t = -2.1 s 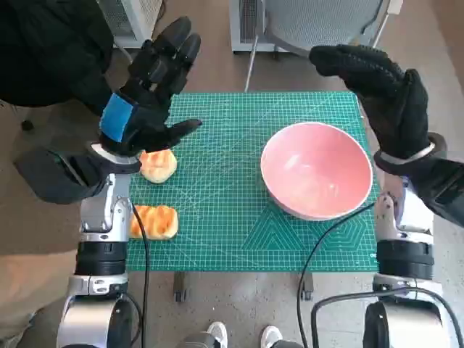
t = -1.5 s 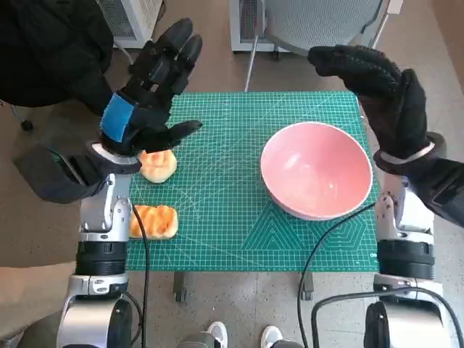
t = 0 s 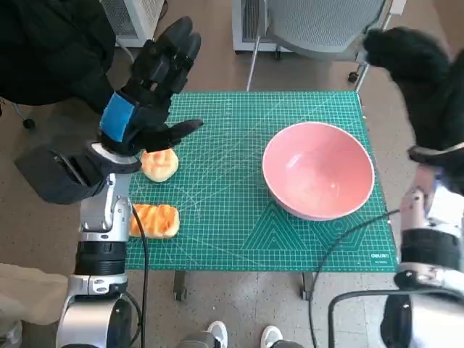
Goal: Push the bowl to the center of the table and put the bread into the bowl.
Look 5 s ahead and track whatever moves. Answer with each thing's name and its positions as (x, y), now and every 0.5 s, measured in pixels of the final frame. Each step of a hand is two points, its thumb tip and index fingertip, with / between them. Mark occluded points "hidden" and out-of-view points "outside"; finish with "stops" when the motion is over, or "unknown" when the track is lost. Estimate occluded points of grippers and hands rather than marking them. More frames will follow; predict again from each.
pink bowl: (316, 171) (316, 171) (316, 171) (316, 171) (316, 171) (316, 171) (314, 172) (313, 172) (310, 173) (303, 173) (294, 173)
hand on the left: (202, 122)/(197, 36) (202, 122)/(197, 36) (202, 123)/(197, 36) (201, 123)/(196, 36) (199, 124)/(195, 36) (196, 125)/(192, 36) (194, 126)/(189, 37) (192, 127)/(186, 37) (190, 128)/(183, 38) (187, 129)/(180, 39) (185, 130)/(177, 40)
hand on the right: (463, 53)/(370, 37) (463, 57)/(418, 36) (463, 73)/(423, 52) (463, 86)/(422, 73) (459, 95)/(416, 91) (442, 114)/(402, 113) (428, 115)/(389, 114) (414, 116)/(377, 115) (402, 116)/(365, 115) (394, 111)/(358, 111) (385, 107)/(349, 107)

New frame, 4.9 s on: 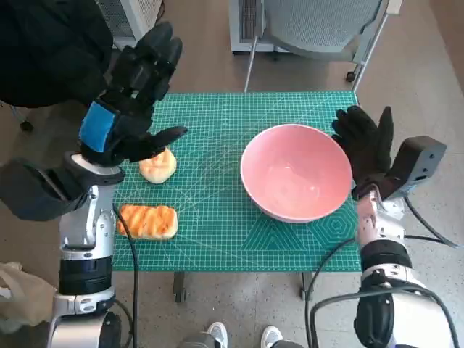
pink bowl: (297, 173) (283, 174) (270, 175) (260, 176) (250, 179) (247, 180) stops
hand on the left: (186, 130)/(178, 40) (182, 130)/(173, 41) (179, 131)/(168, 43) (175, 133)/(163, 44) (171, 135)/(155, 44) (169, 135)/(151, 45) (168, 135)/(149, 47) (167, 135)/(148, 49) (168, 135)/(150, 51) (163, 164)/(153, 73) (149, 211)/(157, 118)
hand on the right: (388, 108)/(352, 107) (373, 105)/(338, 105) (357, 102)/(323, 102) (342, 99)/(309, 100) (324, 96)/(291, 99) (324, 90)/(291, 94) (329, 83)/(294, 86) (340, 74)/(297, 75) (370, 57)/(296, 48) (387, 52)/(294, 38) (387, 57)/(290, 42)

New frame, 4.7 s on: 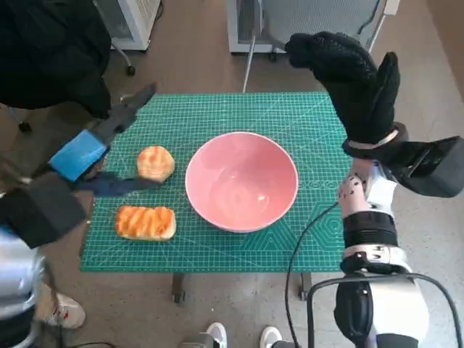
hand on the left: (159, 184)/(154, 87) (142, 228)/(159, 139) (133, 245)/(159, 167) (129, 243)/(155, 179) (131, 242)/(155, 184) (137, 241)/(158, 184) (142, 240)/(162, 184) (146, 239)/(163, 189) (148, 239)/(165, 196) (148, 238)/(166, 202) (145, 233)/(162, 197)
hand on the right: (391, 54)/(294, 38) (384, 59)/(288, 44) (382, 61)/(287, 47) (383, 61)/(290, 47) (383, 62)/(291, 49) (382, 63)/(290, 51) (382, 64)/(289, 53) (383, 66)/(290, 55) (385, 65)/(291, 55) stops

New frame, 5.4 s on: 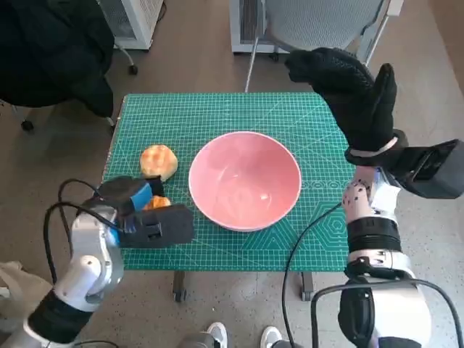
long ridged bread: (144, 212) (144, 184) (171, 169) (204, 157) (238, 145) (243, 150) (242, 159) (236, 200) (241, 193) (244, 188) (244, 188)
hand on the left: (142, 229)/(159, 192) (142, 203)/(162, 163) (168, 188)/(190, 148) (201, 176)/(225, 137) (233, 163)/(261, 125) (238, 162)/(273, 128) (235, 164)/(280, 133) (227, 161)/(275, 120) (202, 156)/(253, 105) (138, 150)/(198, 85) (112, 154)/(163, 89)
hand on the right: (387, 65)/(291, 55) (387, 66)/(292, 56) (391, 68)/(295, 57) (395, 70)/(298, 58) (400, 72)/(302, 60) (402, 73)/(304, 59) (402, 73)/(305, 57) (400, 73)/(305, 57) (398, 74)/(303, 60) stops

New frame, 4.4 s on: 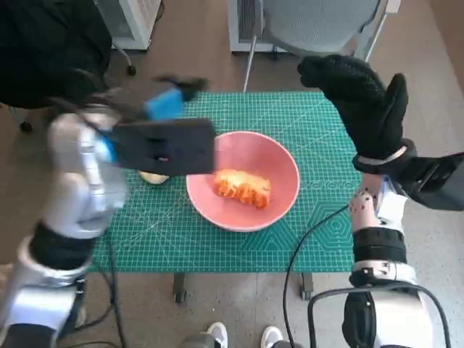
hand on the left: (144, 149)/(205, 84) (117, 153)/(170, 88) (91, 158)/(135, 93) (125, 168)/(143, 108) (139, 174)/(159, 119) (152, 178)/(172, 127) (157, 181)/(177, 133) (160, 185)/(178, 136) (158, 190)/(172, 141) (157, 189)/(170, 146) (158, 180)/(171, 146)

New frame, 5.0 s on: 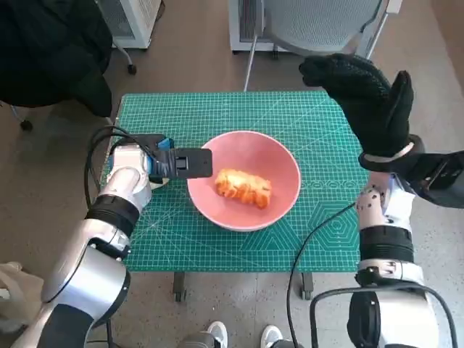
hand on the left: (158, 180)/(171, 146) (153, 174)/(165, 140) (149, 168)/(160, 135) (133, 152)/(141, 114) (133, 165)/(154, 119) (134, 178)/(167, 124) (134, 191)/(180, 128) (122, 198)/(158, 126) (121, 199)/(154, 125) (124, 198)/(153, 127) (129, 192)/(151, 124)
hand on the right: (403, 72)/(305, 60) (402, 73)/(304, 62) (400, 73)/(302, 64) (399, 73)/(300, 64) (399, 73)/(300, 64) (399, 73)/(300, 63) (399, 72)/(300, 63) (389, 74)/(292, 66) stops

